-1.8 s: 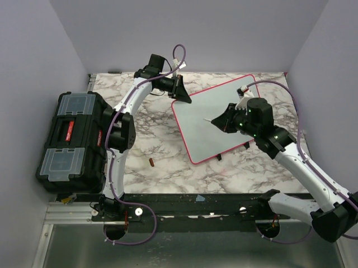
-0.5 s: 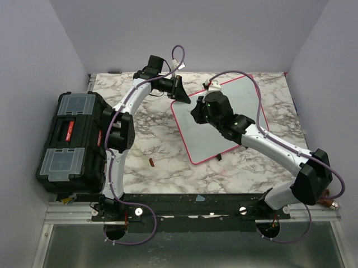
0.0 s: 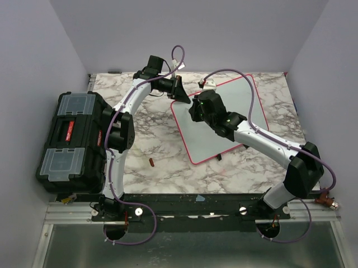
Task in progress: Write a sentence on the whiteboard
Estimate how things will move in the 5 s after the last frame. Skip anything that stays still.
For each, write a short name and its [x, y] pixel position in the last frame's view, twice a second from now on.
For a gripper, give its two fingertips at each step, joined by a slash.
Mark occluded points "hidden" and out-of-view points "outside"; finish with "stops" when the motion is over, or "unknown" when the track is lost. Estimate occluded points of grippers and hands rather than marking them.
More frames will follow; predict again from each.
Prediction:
white marker pen: [194, 111] [192, 111] [189, 114] [190, 120] [193, 123] [195, 121] [196, 119] [196, 116] [195, 115] [193, 118] [193, 118]
robot's right gripper: [191, 110]/[192, 110] [189, 110]/[190, 110] [186, 112]/[187, 112] [186, 119]/[187, 119] [191, 123]/[193, 123] [196, 119]/[197, 119] [194, 114]/[196, 114] [194, 113]/[195, 112] [193, 112]/[194, 112] [190, 116]/[191, 116] [189, 118]/[191, 118]

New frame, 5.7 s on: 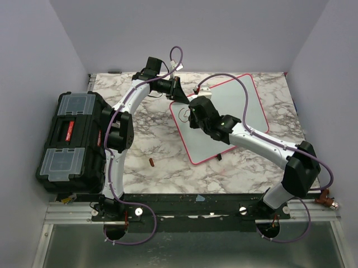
white marker pen: [193, 118] [193, 115] [193, 114] [195, 113] [200, 113] [200, 111] [199, 110] [198, 111] [198, 114] [199, 117] [200, 115]
robot's right gripper: [191, 117]/[192, 117] [193, 114]/[194, 114] [192, 111]/[193, 111] [196, 113]/[197, 113] [198, 111]/[199, 111] [197, 109]/[198, 108] [199, 106]/[200, 106] [195, 109]/[196, 109] [194, 110]/[195, 110] [197, 115]/[198, 115] [200, 114]/[201, 114]

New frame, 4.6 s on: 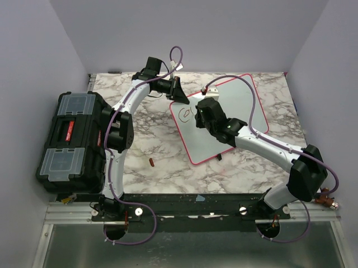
white marker pen: [199, 118] [201, 114] [198, 108] [199, 110] [201, 113] [202, 116] [205, 112] [207, 106] [206, 105] [206, 108] [208, 113]
robot's right gripper: [198, 116]/[199, 115] [200, 113]/[201, 113] [198, 106]/[199, 106] [199, 107]/[200, 107] [201, 113]/[202, 113] [203, 114]/[204, 114] [205, 111]/[206, 111] [206, 103]/[207, 103] [204, 104]/[205, 104] [205, 108]/[207, 108] [207, 112]/[208, 112]

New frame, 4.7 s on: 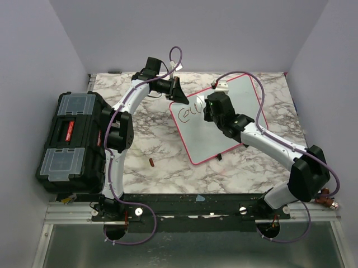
white marker pen: [207, 111] [208, 114] [206, 111] [205, 106] [208, 104] [213, 104] [217, 105] [220, 104] [219, 104] [217, 103] [215, 105]
robot's right gripper: [206, 109]/[207, 109] [206, 113]/[207, 113] [205, 111]/[206, 111] [204, 105]/[206, 105] [207, 103]/[208, 103] [216, 98]/[217, 98] [214, 106]/[216, 106] [220, 102]/[221, 102] [218, 102]/[219, 102] [214, 102]/[215, 102] [211, 103]/[212, 102]

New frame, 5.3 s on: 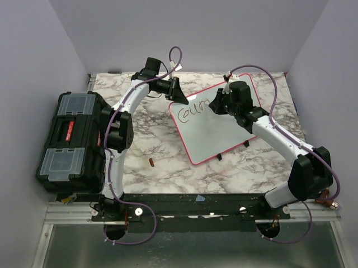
white marker pen: [215, 106] [217, 107] [216, 103] [216, 103] [218, 105] [220, 104] [220, 100] stops
robot's right gripper: [211, 105]/[212, 105] [215, 107]/[216, 107] [214, 102]/[215, 102] [214, 102]/[215, 102] [216, 105]/[217, 105] [218, 106]/[219, 106] [219, 97]/[220, 97] [219, 96]/[220, 97] [219, 97]/[220, 98] [216, 99]/[217, 99] [218, 101]/[219, 101]

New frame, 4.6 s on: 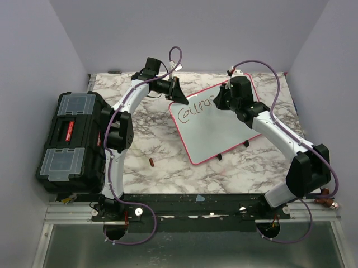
white marker pen: [218, 101] [220, 100] [221, 99] [221, 99] [222, 103] [223, 107] [222, 107] [221, 100] stops
robot's right gripper: [216, 100]/[217, 100] [218, 101]/[220, 101] [219, 97]/[220, 97] [219, 98]/[220, 98] [220, 104]/[222, 104] [220, 107]/[221, 107] [219, 109]/[220, 109] [218, 98]/[219, 98] [223, 95]/[224, 95] [224, 98]/[225, 98] [222, 99]/[223, 99]

